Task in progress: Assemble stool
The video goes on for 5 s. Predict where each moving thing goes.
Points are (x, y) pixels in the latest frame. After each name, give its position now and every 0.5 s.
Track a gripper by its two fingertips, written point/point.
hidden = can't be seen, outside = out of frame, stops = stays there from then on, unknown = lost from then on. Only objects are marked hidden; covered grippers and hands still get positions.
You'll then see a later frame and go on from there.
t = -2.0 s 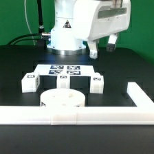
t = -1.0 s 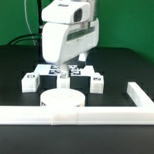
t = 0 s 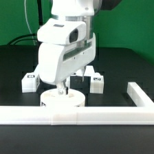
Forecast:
round white stool seat: (63, 100) (63, 100) (63, 100) (61, 100) (59, 101) (82, 101) (111, 101) (113, 101) (114, 101) stops
gripper: (64, 94)/(77, 84) (65, 100)/(78, 89) (66, 102)/(76, 93) (70, 98)/(72, 96) (71, 97)/(72, 97) (90, 97)/(91, 96) (118, 98)/(119, 97) (124, 98)/(125, 97) (122, 93)/(125, 88) (99, 82)/(110, 73) (82, 80)/(96, 72)

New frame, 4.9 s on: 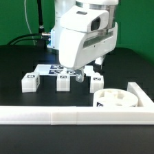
white stool leg: (97, 83) (97, 83) (97, 83) (97, 83) (97, 83) (97, 83) (97, 83) (97, 83) hidden hidden (100, 67)
gripper: (82, 80)/(95, 72) (81, 80)/(97, 72) (82, 79)/(106, 77) (85, 78)/(111, 78) (85, 77)/(112, 78) (84, 78)/(110, 78) (81, 78)/(106, 77) (82, 81)/(106, 81) (84, 84)/(108, 84) (92, 82)/(104, 82) (93, 71)/(106, 71)

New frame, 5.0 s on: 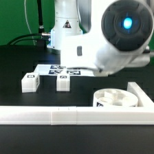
white stool leg: (100, 67) (102, 58) (107, 54) (113, 55) (119, 58) (126, 65) (129, 70) (131, 73) (135, 79) (134, 80) (135, 83)
gripper: (93, 71)/(106, 71) (95, 57)/(108, 56) (99, 54)/(113, 53) (102, 54)/(117, 53) (111, 53)/(127, 52) (116, 60)/(131, 59) (121, 65)/(136, 63) (122, 68)/(137, 67) (127, 74)/(141, 73) (125, 77)/(140, 75) (126, 79)/(141, 77)

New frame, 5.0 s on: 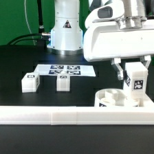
gripper: (126, 79)/(141, 77) (120, 75)/(147, 73) (120, 62)/(149, 60) (119, 64)/(148, 61) (119, 64)/(147, 60) (122, 69)/(151, 67) (121, 72)/(150, 70) (122, 76)/(147, 75) (127, 76)/(142, 75) (128, 76)/(144, 77) (131, 75)/(143, 78)

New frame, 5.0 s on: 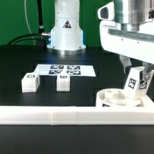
gripper: (131, 75)/(143, 78) (133, 74)/(141, 80) (134, 66)/(151, 75) (130, 67)/outside (130, 69)/outside (129, 72)/outside (139, 73)/outside (141, 76)/(147, 66) (144, 80)/(139, 70) (141, 80)/(136, 74) (140, 80)/(136, 75)

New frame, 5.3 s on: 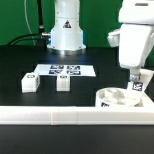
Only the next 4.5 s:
white stool leg: (139, 85) (138, 85) (137, 86) (135, 86) (133, 86) (132, 86) (131, 85) stops
gripper: (136, 80)/(138, 75) (133, 79)/(142, 76) (130, 79)/(144, 77) (129, 77)/(145, 79) (129, 77)/(144, 80) (133, 77)/(142, 80) (137, 76)/(139, 81) (138, 63)/(149, 69) (134, 63)/outside (133, 59)/outside

